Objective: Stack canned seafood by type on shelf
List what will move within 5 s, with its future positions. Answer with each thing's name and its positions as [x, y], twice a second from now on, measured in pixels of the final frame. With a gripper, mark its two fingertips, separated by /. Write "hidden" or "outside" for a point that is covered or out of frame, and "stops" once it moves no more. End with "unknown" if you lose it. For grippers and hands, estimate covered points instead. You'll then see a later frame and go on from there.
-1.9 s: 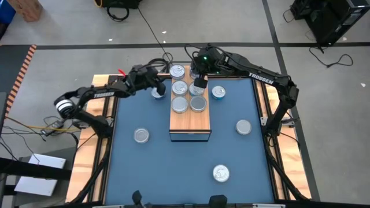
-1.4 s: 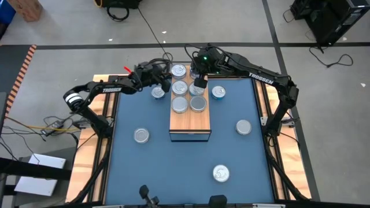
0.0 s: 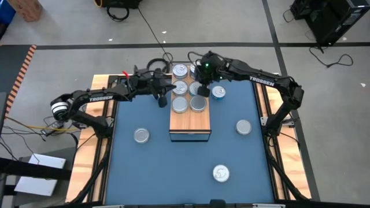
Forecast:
robot's left gripper: [176, 87]/[176, 87] [176, 90]/[176, 90] [175, 89]/[175, 90] [178, 93]/[178, 93] [182, 111]/[182, 112] [180, 134]/[180, 134] [174, 150]/[174, 150] stops
robot's right gripper: [195, 81]/[195, 81] [196, 87]/[196, 87] [196, 86]/[196, 85] [197, 90]/[197, 90] [202, 102]/[202, 102] [212, 123]/[212, 123] [219, 137]/[219, 137] [222, 112]/[222, 112] [222, 89]/[222, 89] [223, 95]/[223, 95] [230, 112]/[230, 112]

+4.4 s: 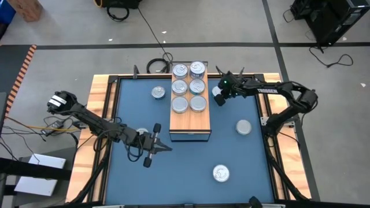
teal-labelled can: [218, 93] hidden hidden hidden [227, 131] [227, 144] [226, 147] [225, 146] [220, 150] [204, 161] [197, 165]
robot's right gripper: [221, 94]/[221, 94] [231, 108]/[231, 108] [230, 108]/[230, 108] [234, 111]/[234, 111] [232, 129]/[232, 129] [228, 145]/[228, 145] [228, 160]/[228, 154] [227, 155]/[226, 152] [225, 155]/[225, 155] [207, 164]/[207, 164] [201, 170]/[201, 170]

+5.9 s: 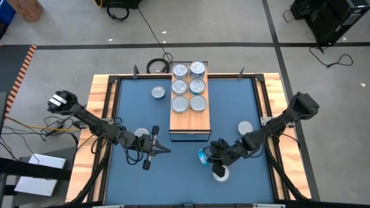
teal-labelled can: [203, 157] [208, 157] [207, 157] [207, 157] [207, 157] [206, 155] [204, 154] [204, 154] [203, 154] [202, 154] [194, 161]
robot's right gripper: [207, 162]/[208, 161] [206, 165]/[208, 156] [212, 160]/[214, 156] [212, 153]/[212, 153] [213, 153]/[213, 153] [205, 150]/[205, 150] [210, 149]/[212, 144] [207, 161]/[210, 151] [206, 159]/[210, 149] [206, 159]/[207, 153] [200, 164]/[199, 157]

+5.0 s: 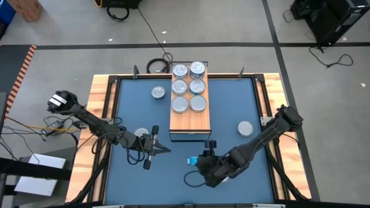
teal-labelled can: [194, 161] [194, 119] [193, 91] [195, 85] stops
robot's right gripper: [200, 164]/[199, 157] [197, 126]/[198, 120] [197, 90]/[197, 85] [197, 87]/[196, 82] [197, 88]/[196, 81] [198, 90]/[197, 80] [200, 92]/[199, 82] [201, 92]/[201, 82] [205, 89]/[205, 86] [205, 90]/[205, 89] [203, 88]/[203, 88]

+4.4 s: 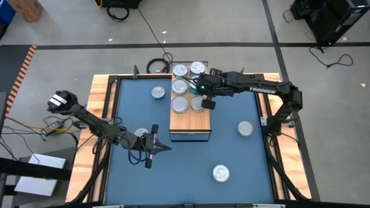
robot's left gripper: [171, 149]/[171, 149] [171, 149]/[171, 149] [171, 149]/[171, 149] [171, 149]/[171, 150] [171, 151]/[171, 151] [168, 156]/[168, 156] [163, 156]/[163, 156] [157, 156]/[157, 156] [149, 150]/[149, 151] [144, 142]/[145, 146] [143, 139]/[144, 144]
robot's right gripper: [205, 89]/[205, 89] [203, 88]/[203, 88] [203, 89]/[203, 89] [203, 101]/[203, 101] [216, 113]/[216, 113] [224, 130]/[224, 130] [228, 140]/[228, 140] [227, 143]/[227, 143] [227, 148]/[228, 144] stops

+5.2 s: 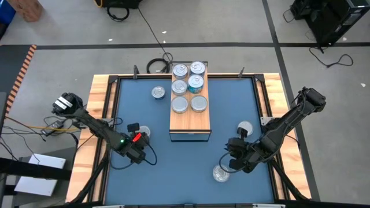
flat silver can: [143, 133] [146, 139] [156, 153] [162, 158] [164, 157] [165, 158] [166, 159] [167, 160] [169, 154] [177, 137] [191, 114]
robot's left gripper: [144, 138]/[145, 142] [148, 145]/[148, 145] [157, 157]/[157, 157] [163, 162]/[163, 162] [164, 160]/[164, 160] [165, 158]/[165, 158] [168, 158]/[168, 158] [168, 152]/[168, 156] [164, 154]/[164, 158] [157, 146]/[156, 151] [168, 136]/[168, 141]
robot's right gripper: [225, 149]/[226, 146] [222, 152]/[223, 148] [210, 163]/[210, 158] [195, 163]/[195, 157] [177, 166]/[176, 154] [169, 163]/[167, 153] [169, 160]/[167, 154] [170, 160]/[169, 155] [171, 159]/[169, 154] [180, 140]/[180, 135] [197, 111]/[197, 107]

